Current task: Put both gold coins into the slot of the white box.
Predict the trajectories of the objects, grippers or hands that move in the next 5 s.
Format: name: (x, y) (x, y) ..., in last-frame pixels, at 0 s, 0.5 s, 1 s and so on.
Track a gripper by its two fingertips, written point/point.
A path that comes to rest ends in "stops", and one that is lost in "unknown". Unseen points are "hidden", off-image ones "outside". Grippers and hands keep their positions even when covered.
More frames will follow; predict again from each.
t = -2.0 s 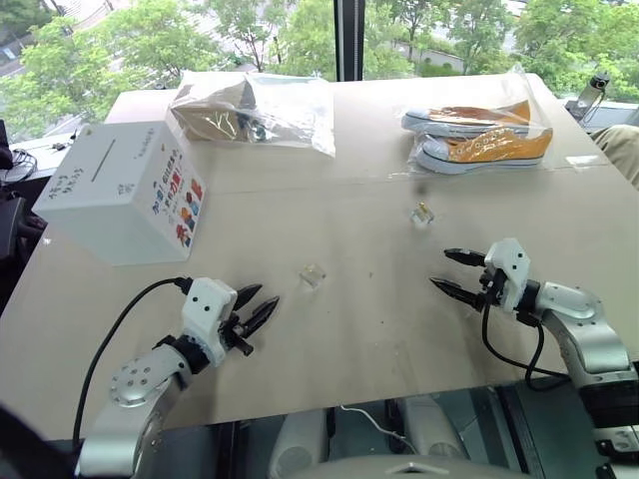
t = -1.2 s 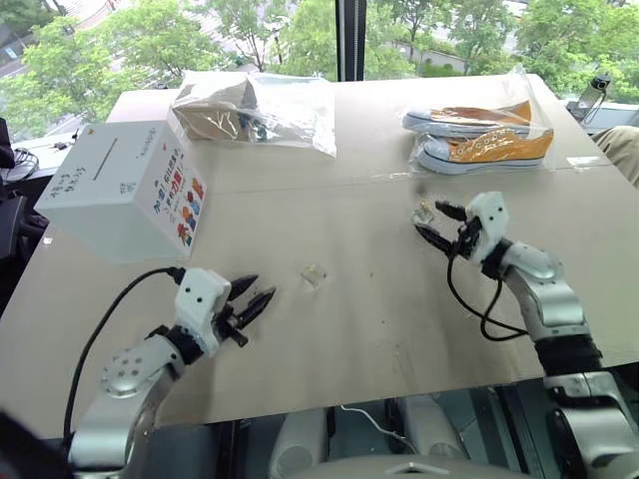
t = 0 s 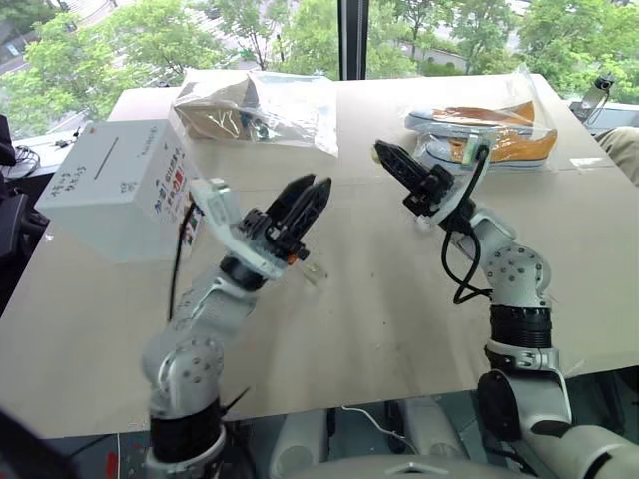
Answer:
gold coin: (377, 154) (347, 109) (340, 119) (321, 117) (224, 101) (107, 142) (81, 161) (77, 163) (85, 162) hidden hidden
left gripper: (315, 175)/(330, 179) (329, 118)/(332, 118) (333, 118)/(338, 118) (313, 119)/(317, 120) (216, 100)/(221, 101) (103, 137)/(107, 140) (85, 164)/(89, 167) (82, 166)/(86, 169) (89, 166)/(93, 169) (66, 173)/(103, 171) (136, 208)/(166, 216)
right gripper: (377, 141)/(374, 146) (348, 88)/(345, 93) (339, 100)/(336, 105) (344, 113)/(338, 123) (377, 133)/(363, 168) (364, 135)/(355, 187) (355, 133)/(347, 187) (358, 128)/(347, 183) (359, 126)/(347, 181) (360, 129)/(349, 183) (351, 171)/(338, 220)

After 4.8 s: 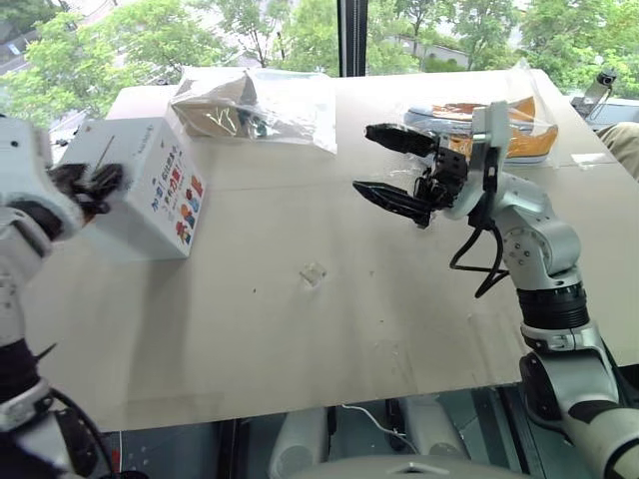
gold coin: (313, 272) (305, 269) (305, 267) (302, 264) (280, 227) (270, 201) (273, 198) hidden hidden hidden hidden
left gripper: (86, 166)/(122, 166) (211, 271)/(232, 291) (206, 282)/(229, 302) (206, 279)/(229, 298) (231, 216)/(245, 225) (259, 176)/(264, 178) (231, 163)/(235, 167) (138, 140)/(142, 144) (45, 117)/(50, 121) (63, 140)/(68, 143) (83, 156)/(88, 159)
right gripper: (364, 131)/(352, 184) (332, 233)/(316, 275) (311, 252)/(305, 270) (300, 259)/(298, 266) (282, 223)/(280, 228) (274, 194)/(271, 199) (282, 182)/(276, 194) (294, 161)/(283, 191) (307, 140)/(290, 189) stops

